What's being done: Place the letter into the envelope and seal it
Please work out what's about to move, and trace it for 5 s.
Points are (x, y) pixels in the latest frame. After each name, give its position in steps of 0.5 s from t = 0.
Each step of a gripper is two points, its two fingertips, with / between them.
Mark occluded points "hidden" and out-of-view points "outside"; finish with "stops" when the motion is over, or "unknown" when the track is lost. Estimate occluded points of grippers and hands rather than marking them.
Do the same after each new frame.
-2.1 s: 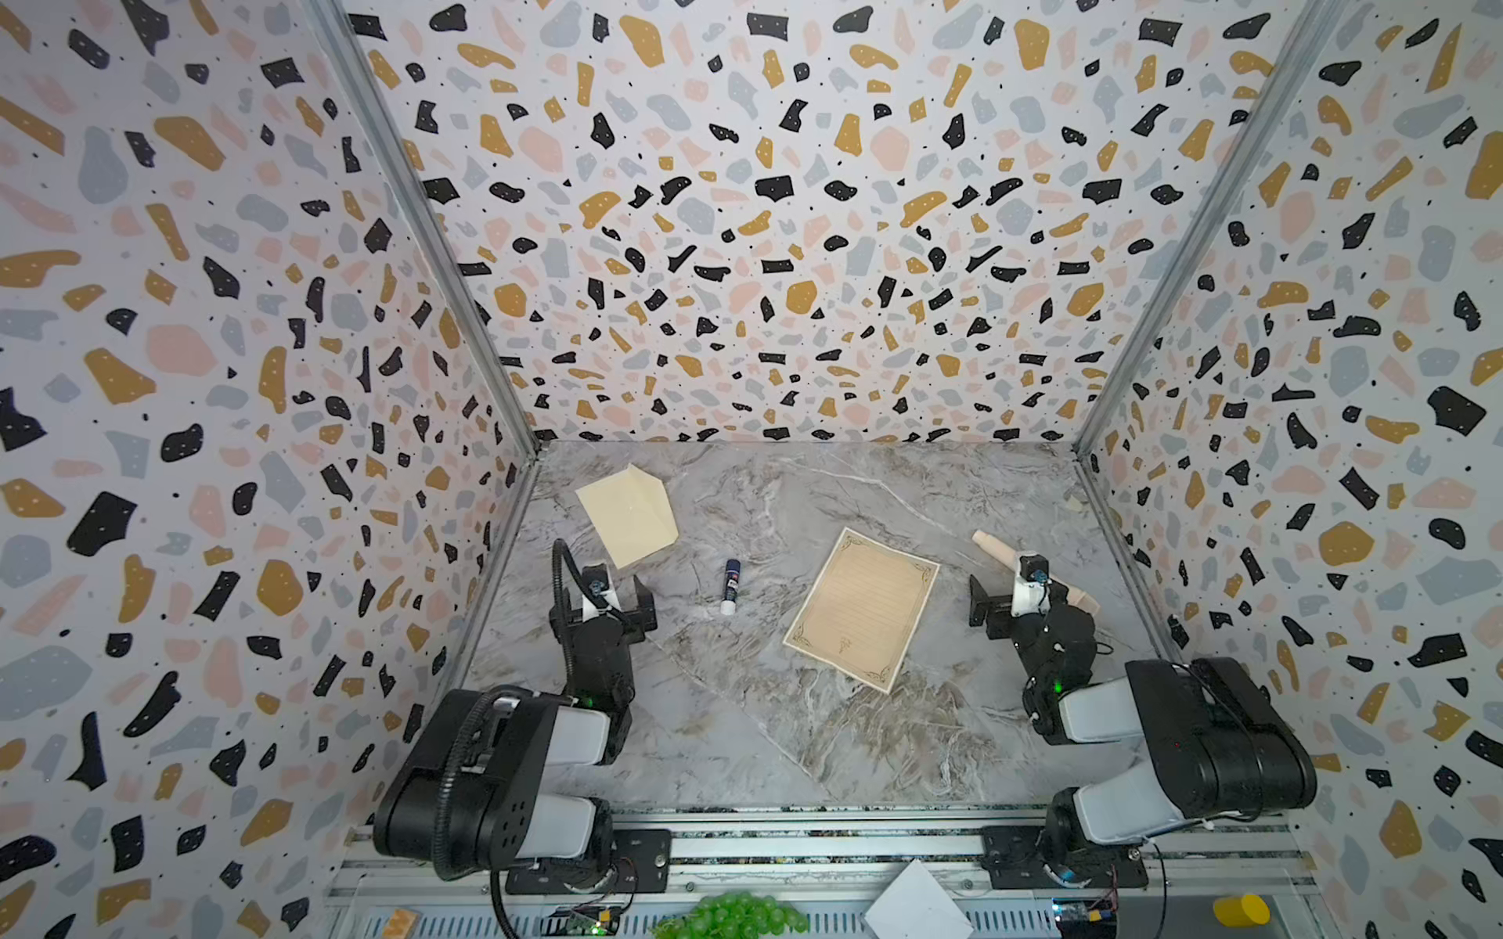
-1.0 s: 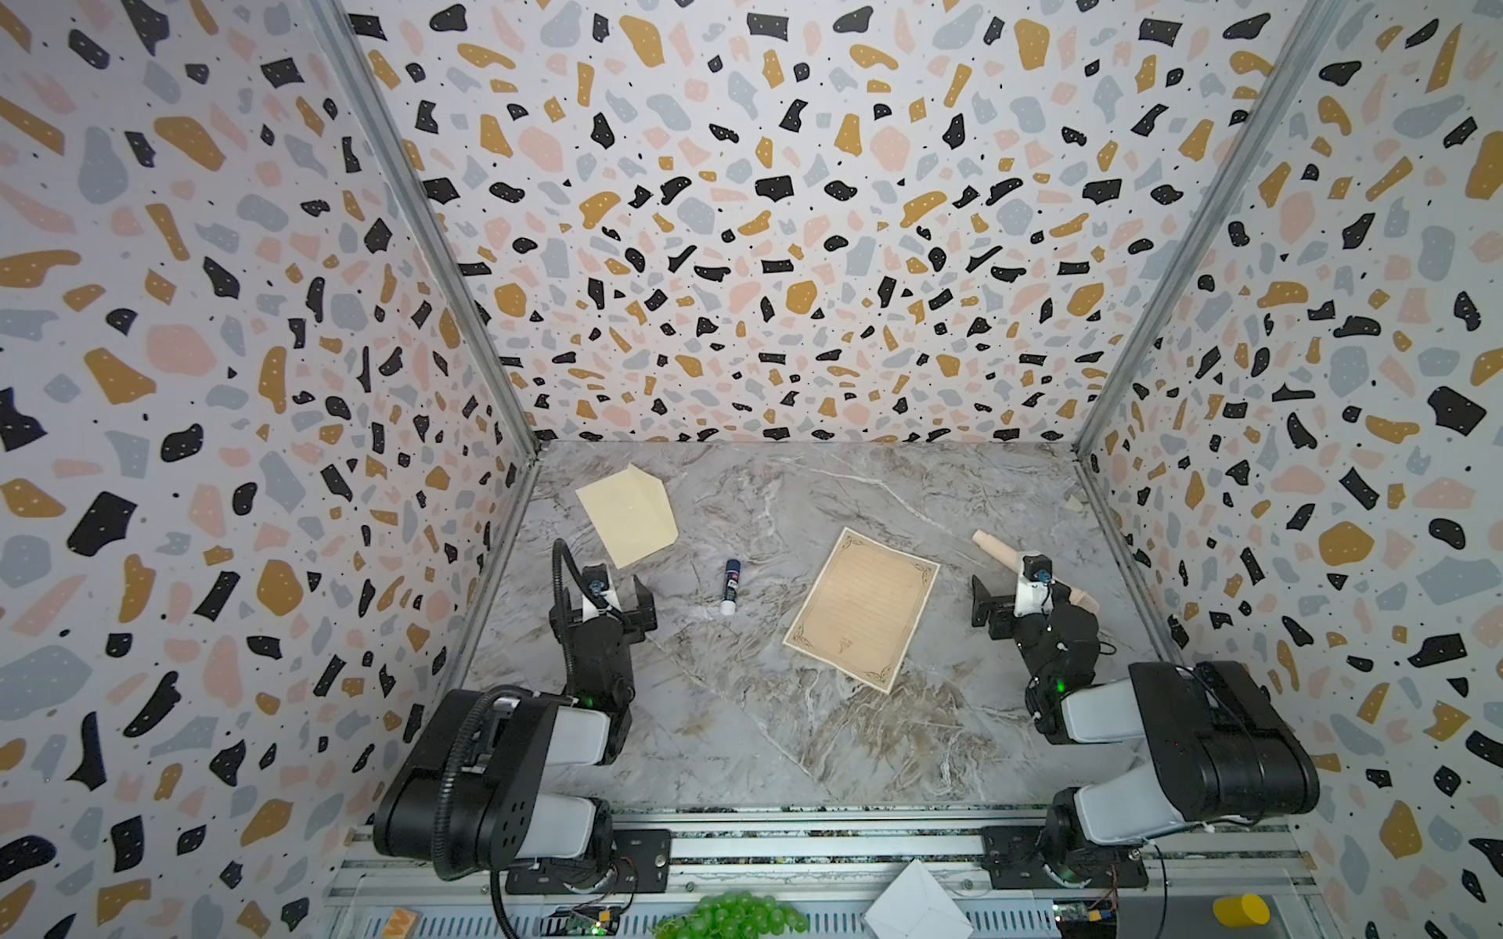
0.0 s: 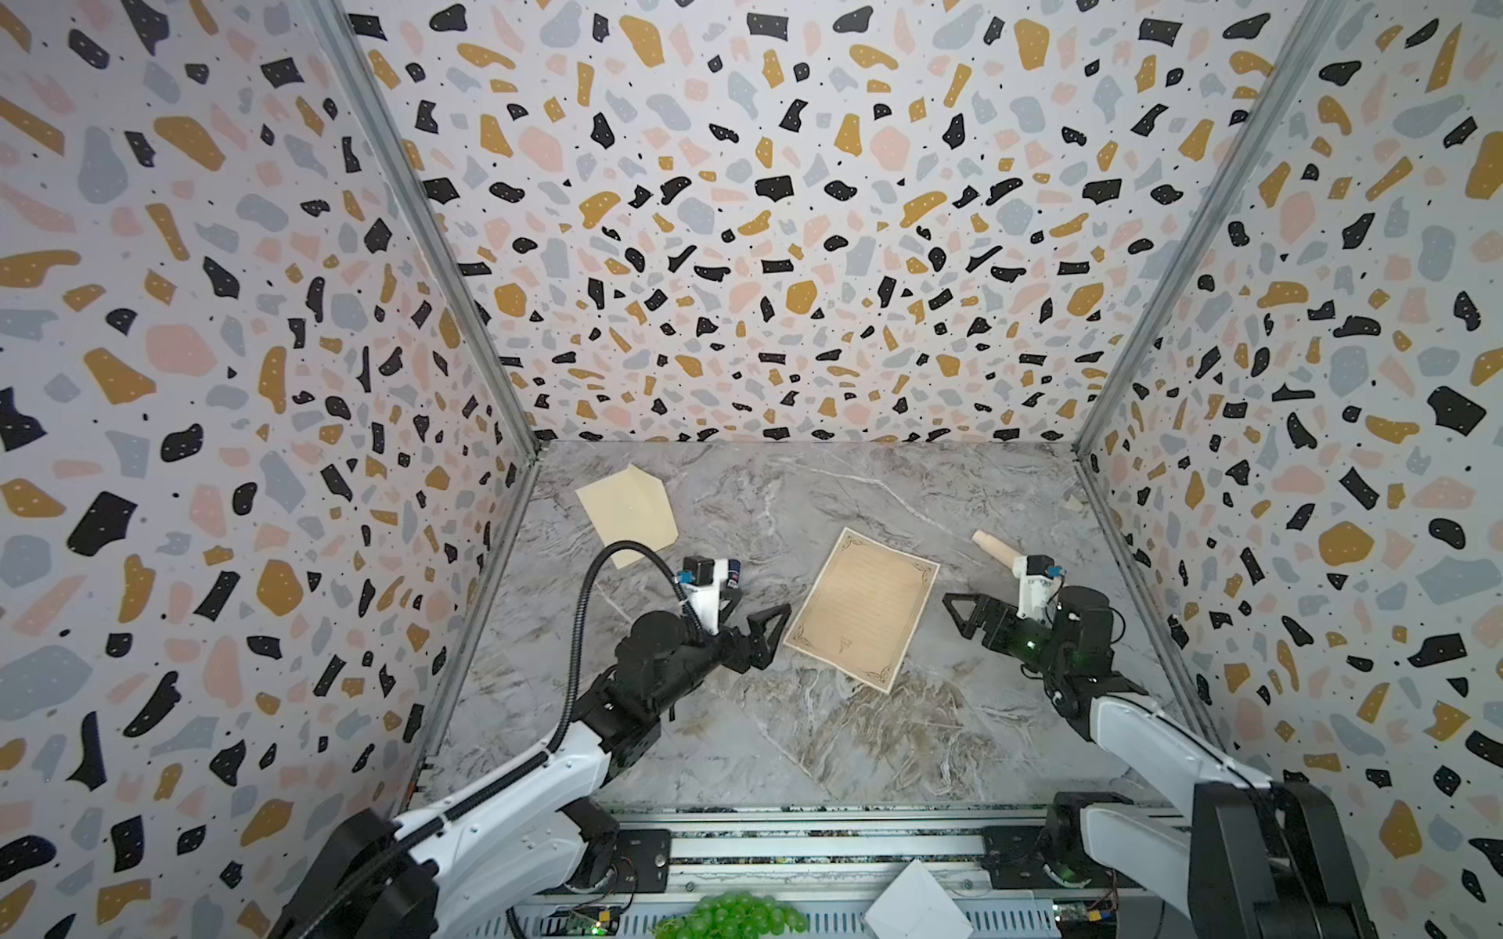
tan and white letter sheet: (862, 608) (862, 608) (864, 607) (869, 606) (877, 595) (887, 576) (887, 559) (880, 555) (862, 627) (862, 642) (862, 650)
robot's left gripper: (737, 591)/(783, 606) (793, 627)/(824, 645) (808, 653)/(822, 662) (808, 654)/(814, 658) (810, 649)/(814, 652) (806, 626)/(822, 636) (772, 553)/(824, 586) (752, 541)/(810, 592) (781, 553)/(820, 625) (810, 595)/(821, 641) (815, 622)/(816, 623)
robot's right gripper: (947, 598)/(982, 611) (925, 572)/(956, 588) (920, 576)/(948, 593) (917, 573)/(938, 588) (916, 579)/(922, 584) (925, 561)/(926, 561) (937, 504)/(937, 503) (917, 538)/(917, 537) (887, 598)/(887, 596) (871, 616)/(872, 615) (868, 621)/(868, 619)

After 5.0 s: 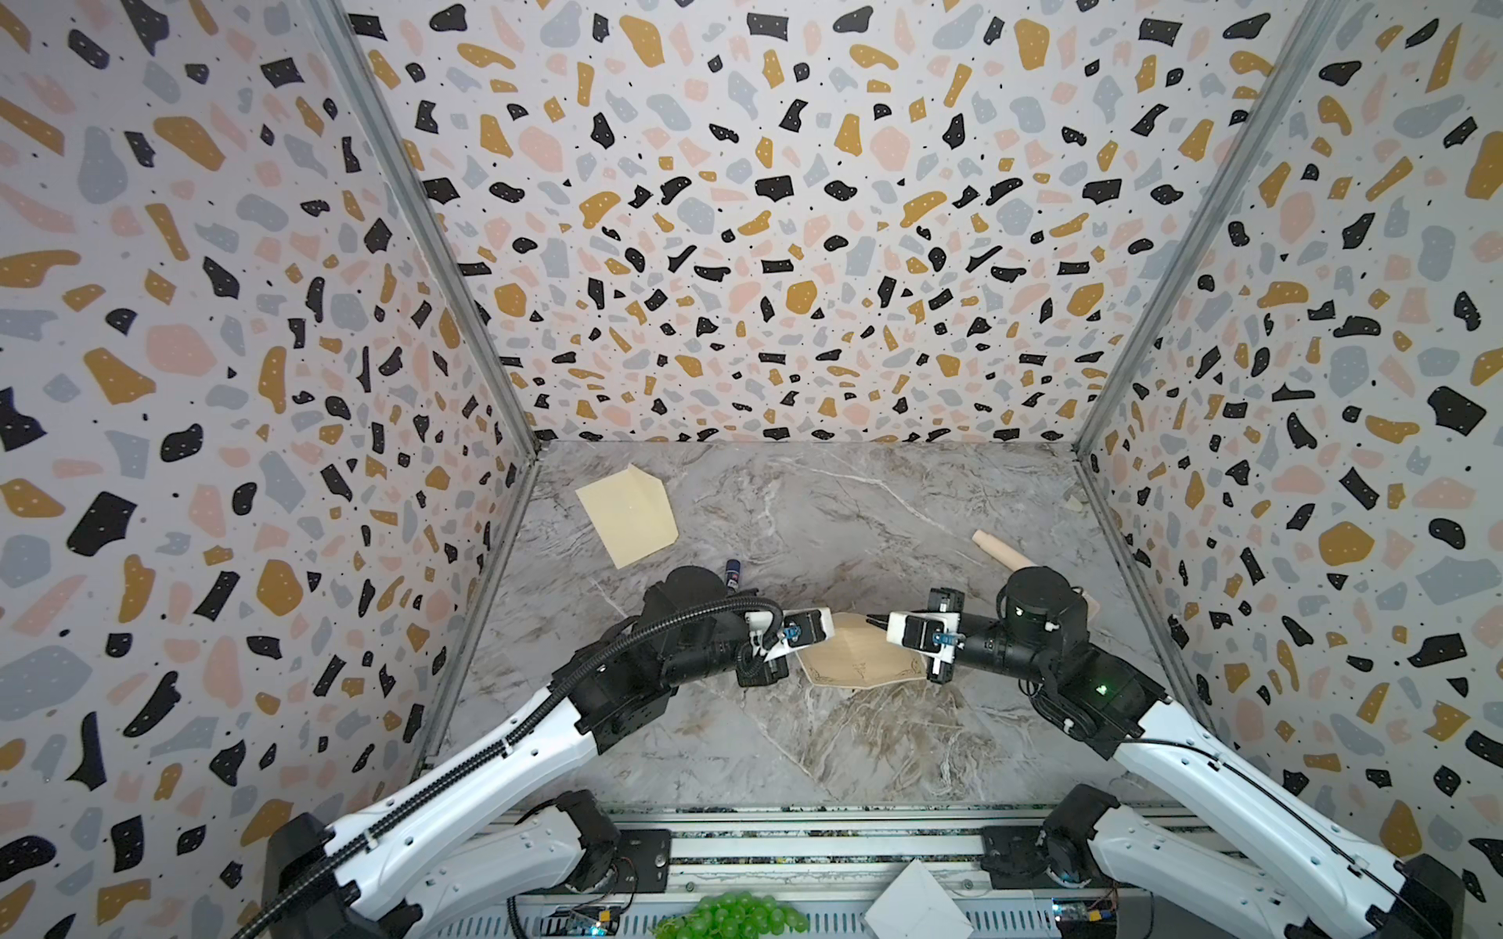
tan and white letter sheet: (862, 650) (848, 631) (848, 629) (848, 617) (897, 596) (880, 628) (864, 659) (851, 657) (848, 648) stops
robot's left gripper: (815, 622)/(816, 623) (805, 606)/(806, 608) (804, 603)/(805, 605) (807, 613)/(810, 628) (799, 617)/(806, 693) (831, 621)/(833, 675) (843, 640)/(844, 662) (843, 647)/(843, 648) stops
robot's right gripper: (868, 621)/(868, 619) (884, 634)/(907, 585) (889, 627)/(902, 607) (904, 598)/(905, 597) (914, 586)/(915, 585) (878, 643)/(879, 642) (869, 656)/(869, 654) (868, 655)/(870, 646) (914, 651)/(929, 608) (871, 657)/(876, 628) (871, 638)/(871, 637)

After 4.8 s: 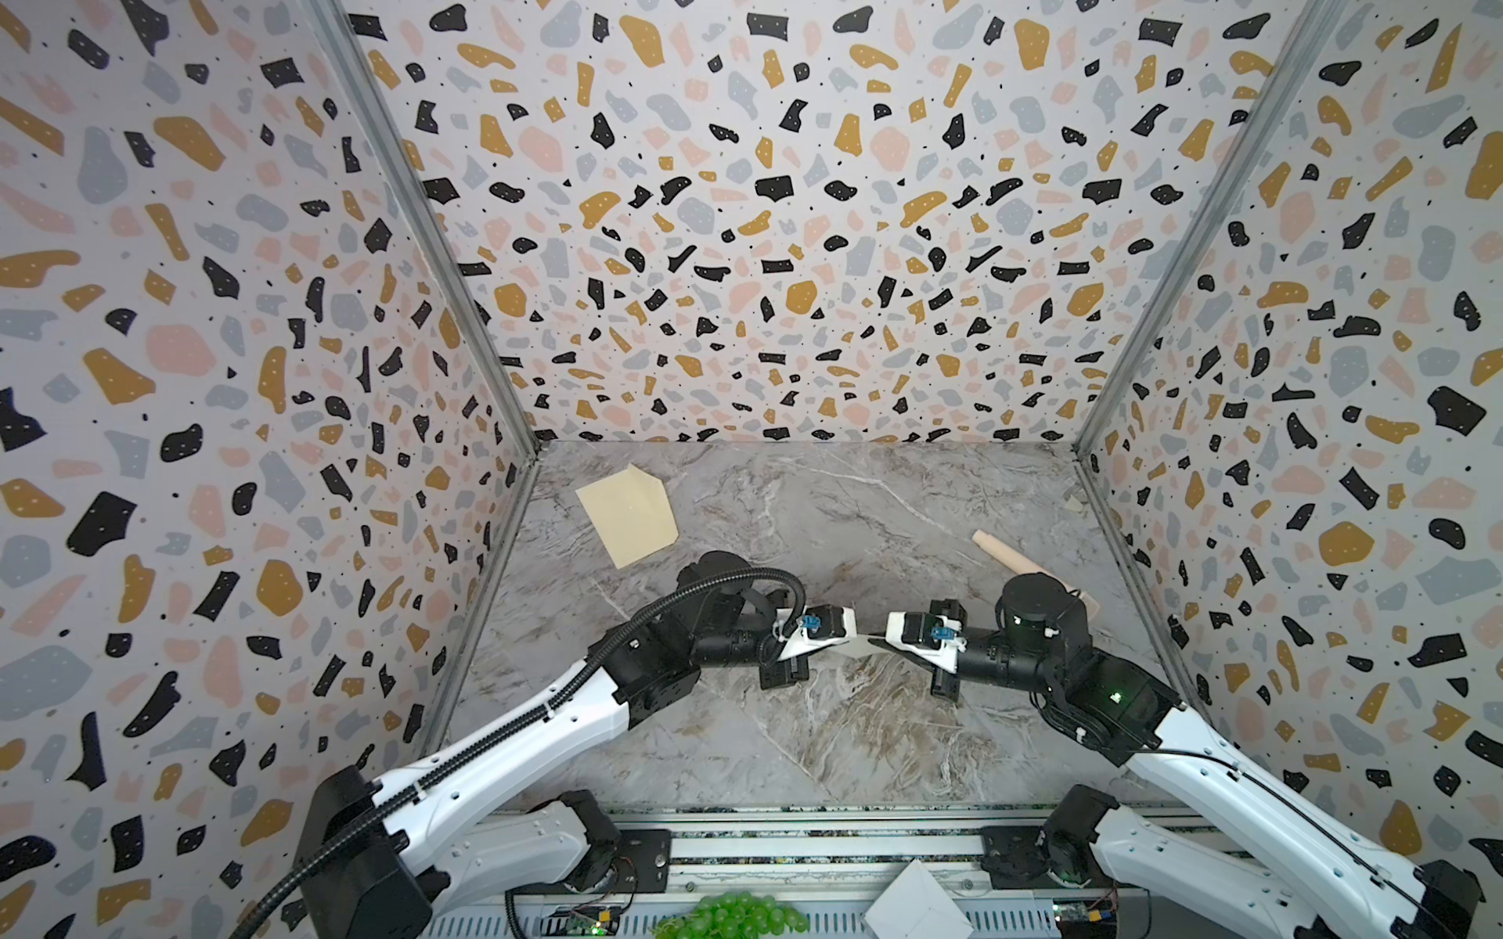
robot's left gripper: (845, 639)/(846, 641) (841, 631)/(842, 642) (838, 635)/(838, 639) (833, 640)/(833, 642) (829, 640)/(829, 642) (835, 639)/(835, 641) (844, 640)/(845, 642) (845, 641)/(845, 643) (832, 633)/(837, 656) (828, 612)/(837, 664) (851, 639)/(853, 667)
robot's right gripper: (869, 642)/(869, 640) (882, 631)/(882, 629) (893, 621)/(894, 620) (904, 616)/(905, 614) (912, 612)/(913, 610) (925, 601)/(958, 558) (886, 640)/(900, 598) (869, 640)/(872, 626) (871, 635)/(871, 633) (878, 650)/(878, 648) (871, 657)/(872, 656)

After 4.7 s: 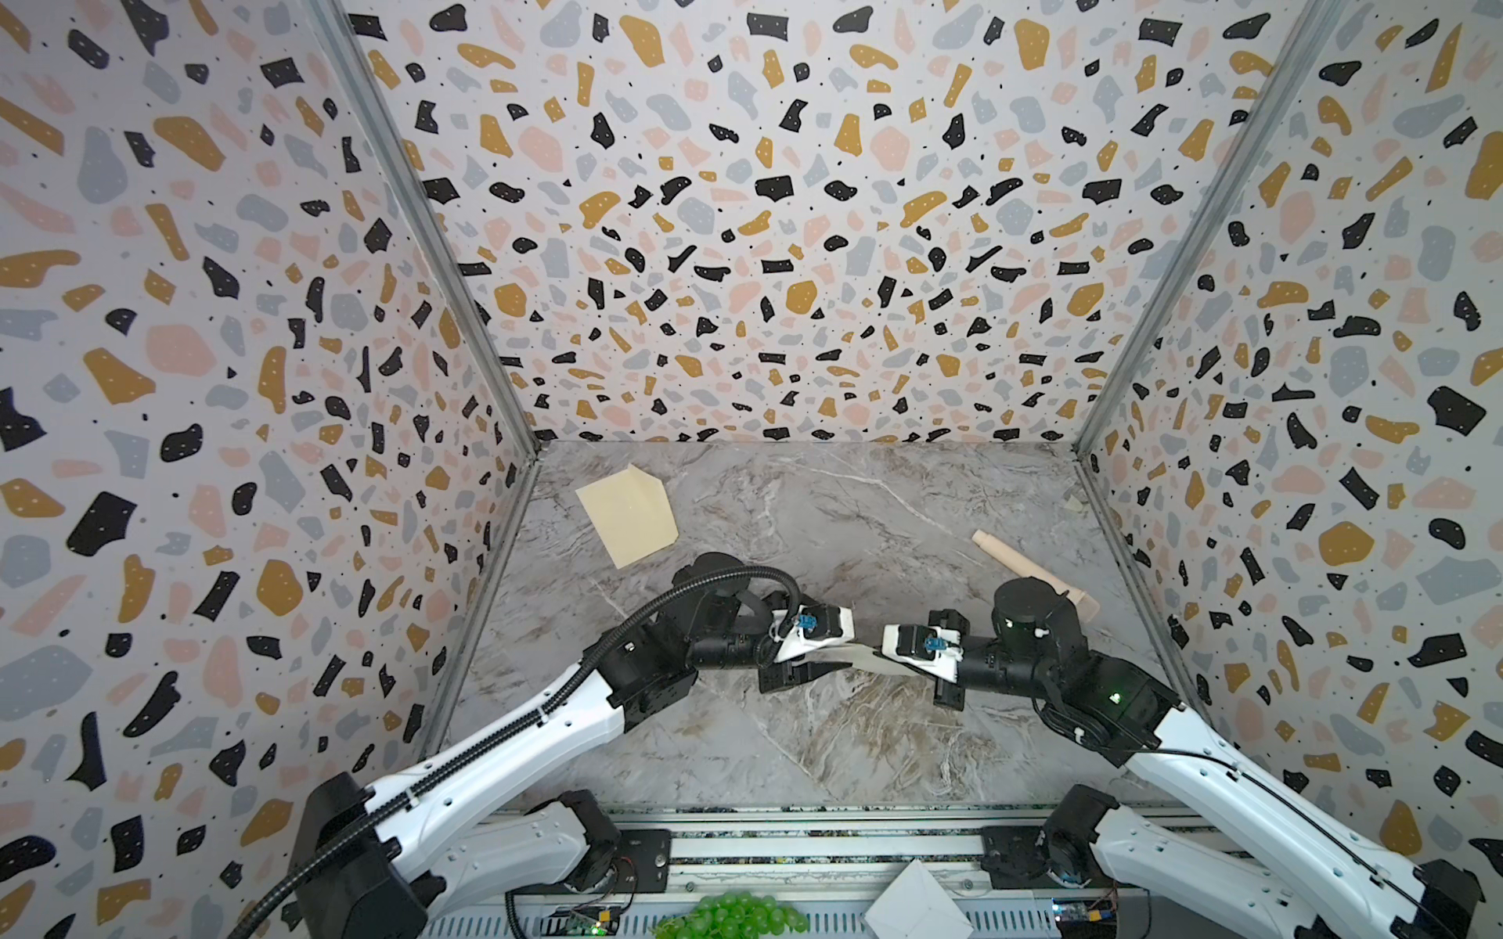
tan and white letter sheet: (862, 657) (863, 662) (864, 664) (862, 662) (858, 656) (856, 652) (856, 646) (857, 639) (852, 597) (848, 555) (850, 542)
robot's left gripper: (844, 623)/(848, 665) (854, 647)/(855, 665) (856, 657)/(856, 659) (852, 649)/(852, 651) (848, 647)/(849, 649) (844, 646)/(845, 647) (842, 640)/(842, 642) (836, 635)/(836, 637) (824, 595)/(825, 597) (807, 540)/(808, 540) (805, 540)/(805, 540)
robot's right gripper: (874, 654)/(875, 653) (869, 658)/(869, 656) (869, 658)/(869, 656) (871, 652)/(872, 651) (877, 652)/(877, 651) (883, 652)/(884, 649) (892, 653)/(896, 639) (904, 650)/(906, 644) (916, 631)/(939, 596) (911, 589)/(930, 576) (911, 571)/(912, 571)

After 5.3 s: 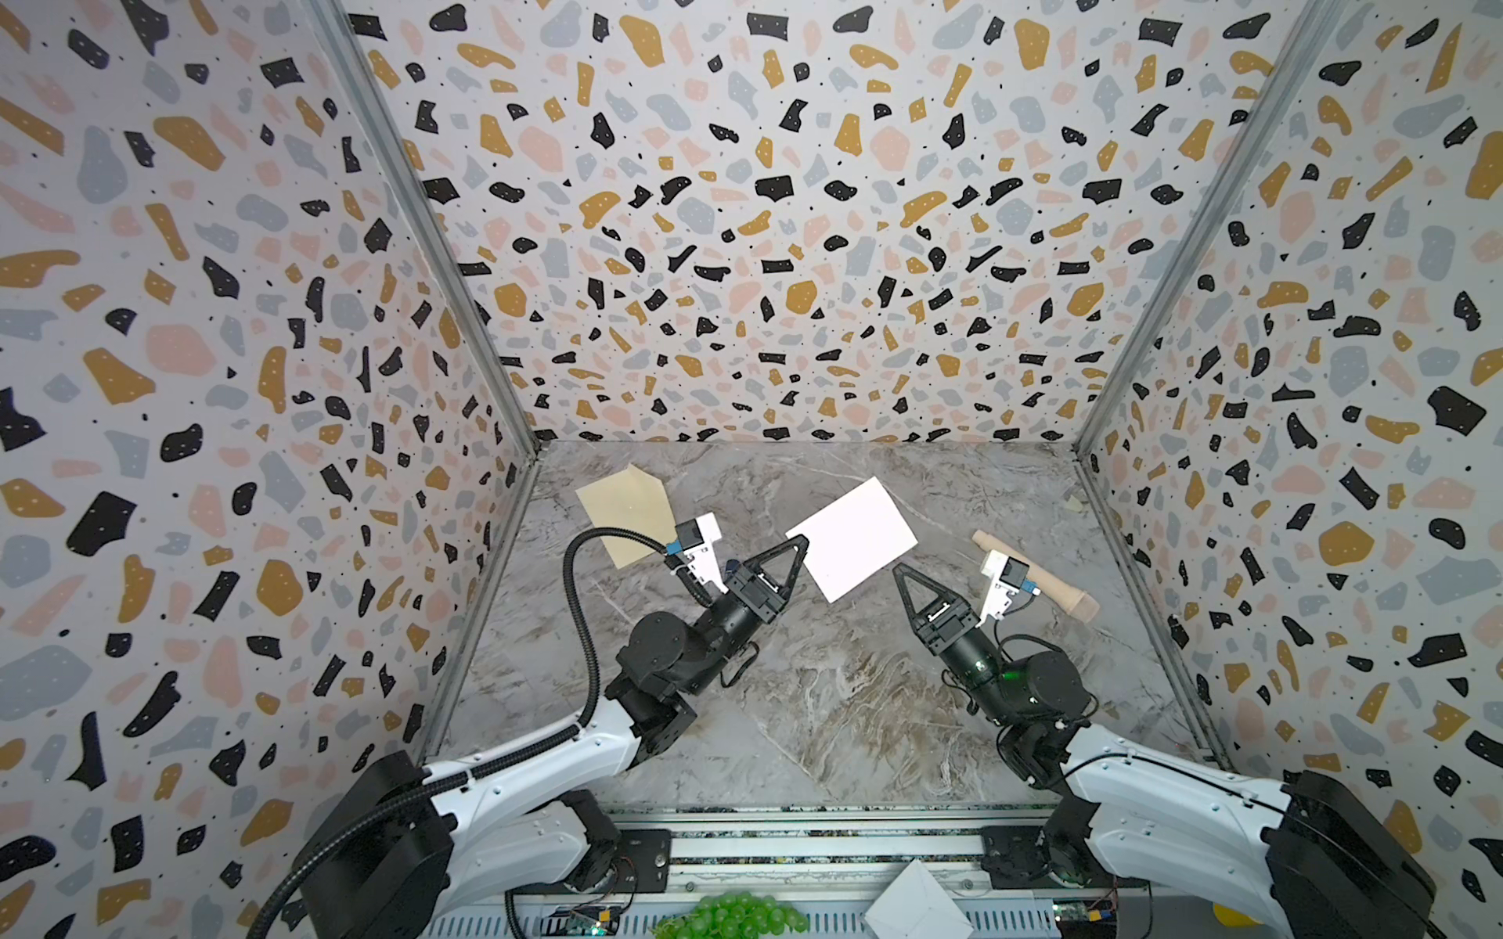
tan and white letter sheet: (853, 540) (850, 538) (874, 531) (892, 546) (911, 562) (930, 577) (929, 581) (933, 581) (960, 562) (980, 568) (988, 576)
cream envelope: (627, 514) (627, 514) (627, 514) (627, 514) (627, 514) (627, 514) (630, 506) (646, 497) (716, 482) (785, 543) (815, 591)
robot's left gripper: (802, 538)/(802, 538) (800, 538)/(800, 537) (791, 533)/(809, 533) (678, 475)/(730, 464) (664, 479)/(707, 470) (652, 488)/(685, 483) (659, 496)/(668, 495) (645, 474)/(646, 474) (699, 455)/(701, 455) (812, 565)/(813, 565) (836, 605)/(837, 605)
robot's right gripper: (899, 566)/(899, 568) (877, 539)/(876, 537) (888, 535)/(889, 535) (928, 549)/(929, 549) (938, 575)/(940, 575) (939, 581)/(940, 581) (934, 588)/(935, 587) (938, 586)/(939, 586) (965, 569)/(966, 568) (987, 571)/(989, 571) (993, 579)/(994, 578)

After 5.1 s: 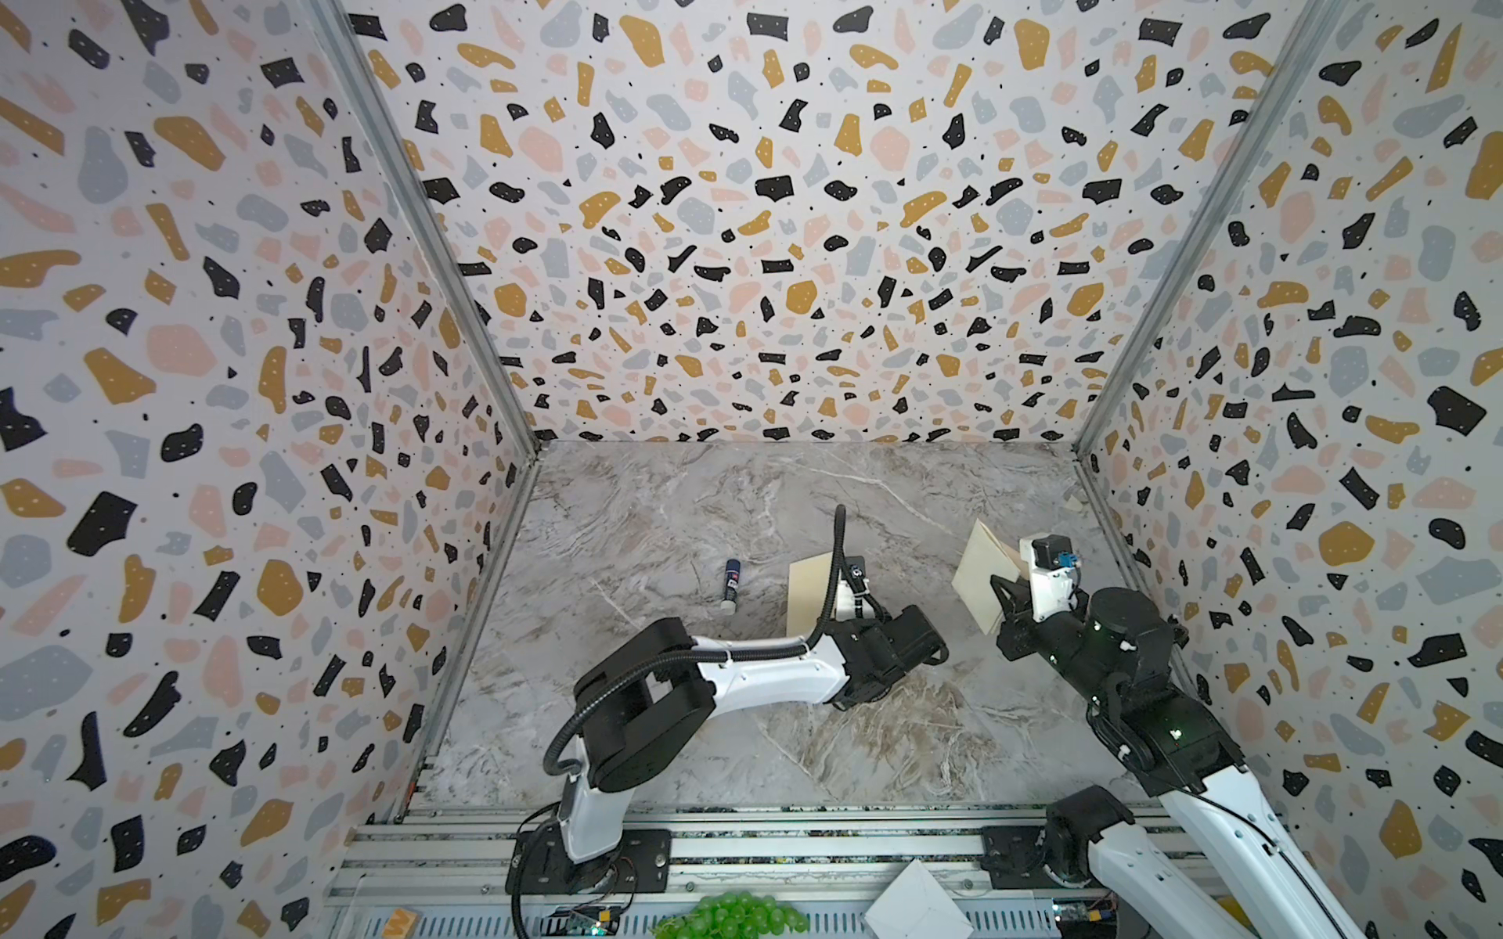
tan and white letter sheet: (989, 577) (990, 578) (979, 547) (916, 603) (906, 610) (899, 589) (897, 575) (897, 577) (902, 582) (883, 601) (876, 603)
cream envelope: (820, 599) (834, 618) (838, 631) stops
robot's left gripper: (844, 608)/(845, 608) (865, 604)/(906, 601) (826, 521)/(882, 537) (857, 549)/(884, 607) (881, 588)/(886, 604) (879, 576)/(880, 577) (872, 560)/(872, 560) (873, 562)/(873, 563) (803, 555)/(845, 581) (773, 613)/(818, 630) (783, 641)/(807, 650)
robot's right gripper: (994, 578)/(995, 578) (995, 578)/(997, 578) (985, 551)/(987, 550) (925, 601)/(926, 599) (917, 606)/(918, 605) (914, 607)/(933, 570) (915, 588)/(922, 563) (910, 568)/(911, 567) (912, 573)/(913, 573) (892, 586)/(893, 585) (887, 585)/(889, 585)

